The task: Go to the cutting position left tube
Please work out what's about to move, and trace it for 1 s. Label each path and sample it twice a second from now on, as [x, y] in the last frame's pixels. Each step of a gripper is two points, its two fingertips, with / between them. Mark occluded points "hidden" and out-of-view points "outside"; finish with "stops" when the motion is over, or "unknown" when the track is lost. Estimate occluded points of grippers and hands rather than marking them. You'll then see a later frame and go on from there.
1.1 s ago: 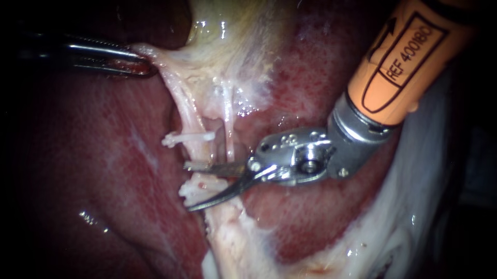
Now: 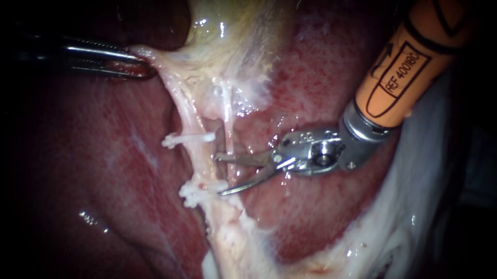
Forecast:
right gripper: [215, 157]/[218, 194] [201, 153]/[203, 189] [175, 157]/[177, 193]

